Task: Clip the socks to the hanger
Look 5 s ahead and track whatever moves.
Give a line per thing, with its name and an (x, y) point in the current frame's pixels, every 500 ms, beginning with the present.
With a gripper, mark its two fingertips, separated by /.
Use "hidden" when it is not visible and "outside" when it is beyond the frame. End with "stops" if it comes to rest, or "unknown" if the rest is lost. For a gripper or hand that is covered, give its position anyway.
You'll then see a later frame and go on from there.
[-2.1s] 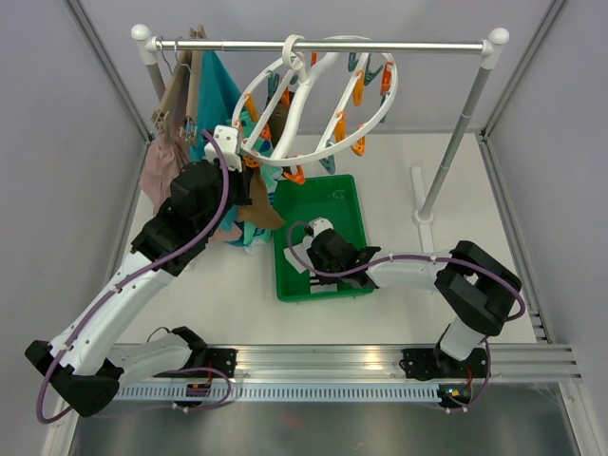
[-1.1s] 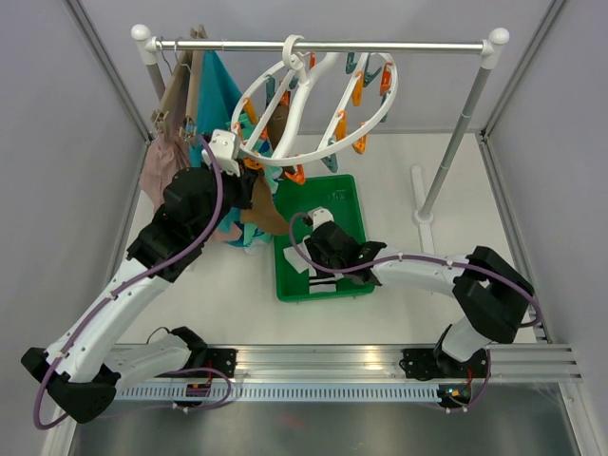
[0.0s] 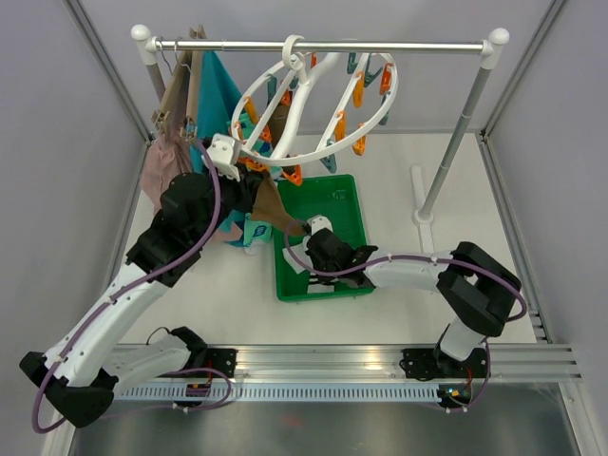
white sock with black stripes: (310, 263) (309, 254) (316, 244) (315, 238) (317, 244) (317, 246) (319, 249) (320, 252) (322, 252) (318, 247) (322, 234)
brown sock: (274, 206) (273, 217) (272, 211) (273, 213) (269, 215) stops
robot's left gripper: (256, 174)/(261, 175) (264, 182)/(268, 185) (302, 228)/(305, 235) (303, 233)/(308, 241) (304, 229)/(310, 236) (307, 231)/(312, 238) (309, 228)/(315, 236) (316, 232)/(321, 241) (322, 238)/(322, 238) (320, 236)/(320, 236) (311, 210)/(311, 210)
robot's right gripper: (319, 269)/(319, 269) (323, 252)/(323, 252) (328, 237)/(328, 237) (328, 226)/(328, 226) (327, 231)/(327, 231) (329, 235)/(329, 235) (329, 236)/(329, 236) (330, 240)/(330, 240) (328, 239)/(328, 239) (349, 224)/(365, 215) (352, 234)/(373, 223)

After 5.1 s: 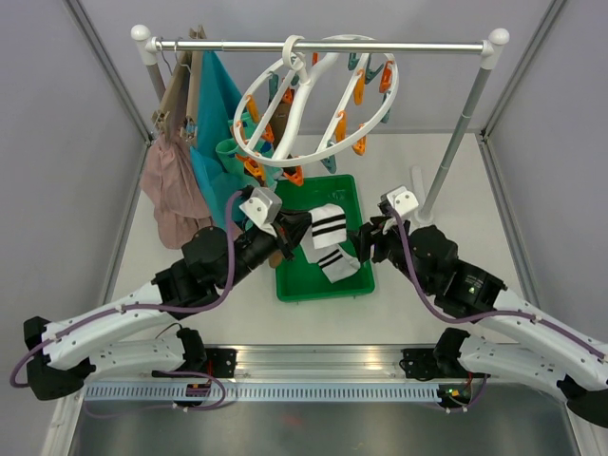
white sock with black stripes: (323, 230) (330, 236) (333, 236) (337, 237) (333, 243) (334, 245) (331, 248) (307, 247) (290, 246) stops
robot's left gripper: (317, 211)/(317, 211) (326, 215)/(326, 215) (331, 218)/(331, 218) (333, 220)/(333, 220) (326, 220)/(332, 228) (327, 222)/(331, 228) (328, 227)/(328, 227) (296, 218)/(296, 218) (285, 225)/(285, 225) stops
robot's right gripper: (348, 231)/(370, 218) (341, 224)/(363, 209) (339, 227)/(354, 212) (344, 219)/(344, 219) (336, 223)/(336, 223) (332, 234)/(332, 234) (332, 234)/(348, 218) (336, 196)/(356, 180) (297, 205)/(317, 184) (284, 190)/(309, 168) (278, 183)/(304, 160)

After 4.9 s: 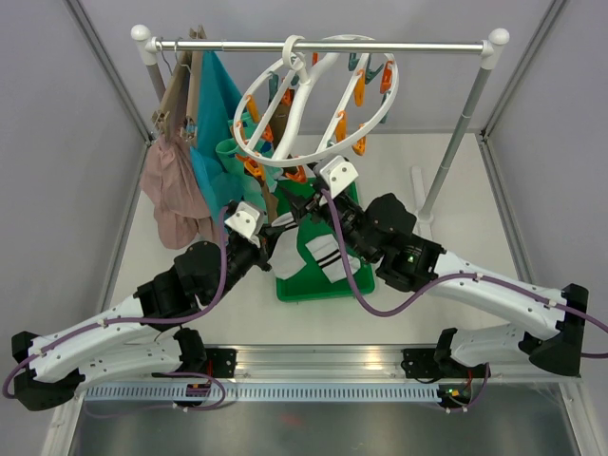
white sock with black stripes: (287, 246) (287, 245) (292, 235) (294, 231) (295, 229) (295, 228) (295, 227) (293, 225) stops
robot's left gripper: (283, 224)/(283, 224) (283, 224)/(283, 224) (285, 216)/(285, 216) (288, 205)/(288, 205) (289, 205)/(289, 205) (293, 207)/(293, 207) (289, 203)/(289, 203) stops
robot's right gripper: (279, 184)/(305, 161) (287, 169)/(295, 163) (288, 171)/(295, 166) stops

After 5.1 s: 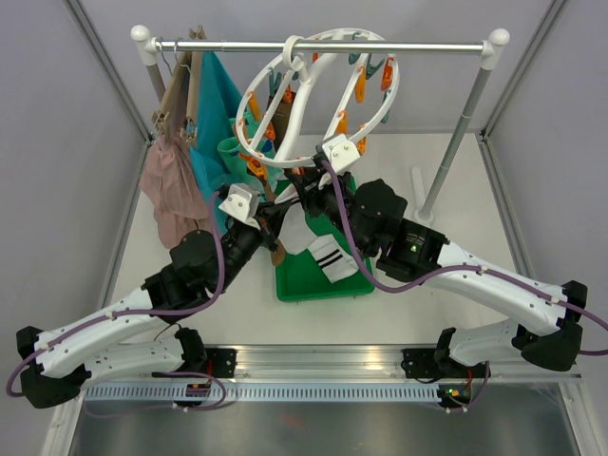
white sock with black stripes: (295, 221) (295, 218) (304, 211) (299, 212) (292, 210) (293, 211) (293, 211) (292, 211) (303, 213) (315, 215) (313, 218)
white sock with black stripes: (333, 258) (333, 258) (333, 258) (333, 258) (333, 258) (333, 258) (333, 258) (331, 259) (335, 250) (347, 241) (382, 232)
robot's left gripper: (289, 200)/(289, 200) (285, 194)/(288, 195) (268, 187)/(281, 192) (244, 200)/(256, 204) (254, 206)/(266, 212) (255, 208)/(267, 213) (256, 210)/(268, 215) (257, 210)/(269, 216) (264, 213)/(274, 218) (285, 218)/(294, 225) (319, 222)/(328, 231)
robot's right gripper: (291, 173)/(299, 168) (309, 189)/(341, 176) (331, 235)/(358, 228) (336, 245)/(351, 242) (324, 238)/(338, 235) (324, 239)/(337, 236) (328, 245)/(339, 243) (331, 249)/(335, 248) (337, 242)/(337, 242) (355, 221)/(355, 221) (399, 208)/(399, 208)

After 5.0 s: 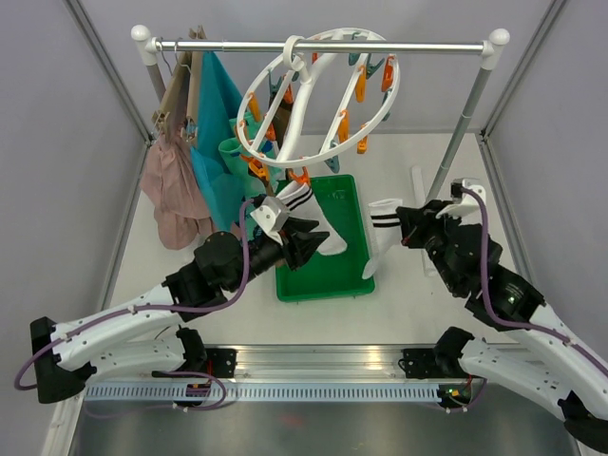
white sock with black stripes: (313, 219) (298, 203) (300, 209) (303, 209) (297, 207) (306, 207) (299, 208) (305, 201) (302, 200) stops
white sock with black stripes: (383, 232) (390, 234) (370, 228) (365, 229) (360, 232) (356, 235) (332, 227) (299, 217) (294, 211) stops
robot's left gripper: (320, 222)/(328, 231) (342, 217)/(351, 229) (346, 208)/(358, 222) (351, 206)/(362, 220) (354, 211)/(358, 217) (353, 214)/(353, 214) (331, 211)/(331, 211) (304, 196)/(304, 196) (296, 190)/(296, 190) stops
robot's right gripper: (399, 208)/(399, 208) (390, 204)/(390, 204) (379, 203)/(379, 203) (374, 203)/(374, 203) (367, 201)/(367, 201) (360, 204)/(370, 200) (346, 191)/(367, 180) (347, 179)/(369, 163) (349, 163)/(371, 144) (349, 154)/(370, 134) (345, 151)/(365, 128)

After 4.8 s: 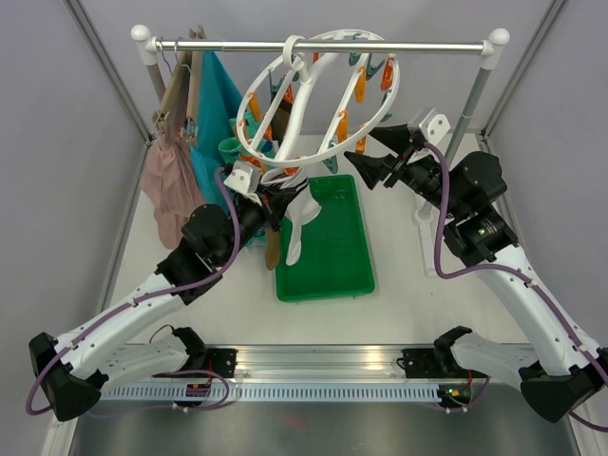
white sock with black stripes: (300, 199) (301, 199) (302, 200) (296, 212) (293, 213) (288, 214) (285, 215) (288, 214) (284, 215) (286, 215) (289, 215)
white sock with black stripes: (291, 209) (291, 209) (291, 209) (308, 225) (321, 224) (330, 222) (333, 218) (333, 216) stops
brown sock: (271, 223) (271, 223) (271, 220) (265, 219) (261, 215) stops
robot's left gripper: (293, 187)/(293, 187) (293, 186)/(293, 186) (292, 186)/(292, 186) (309, 207)/(309, 207) (324, 213)/(324, 213) (331, 201)/(331, 201) (334, 195)/(334, 195) (334, 189)/(334, 189) stops
robot's right gripper: (347, 151)/(367, 129) (346, 146)/(359, 130) (349, 141)/(355, 134) (334, 152)/(340, 145) (324, 157)/(330, 151) (324, 159)/(329, 153) (324, 160)/(330, 153) stops

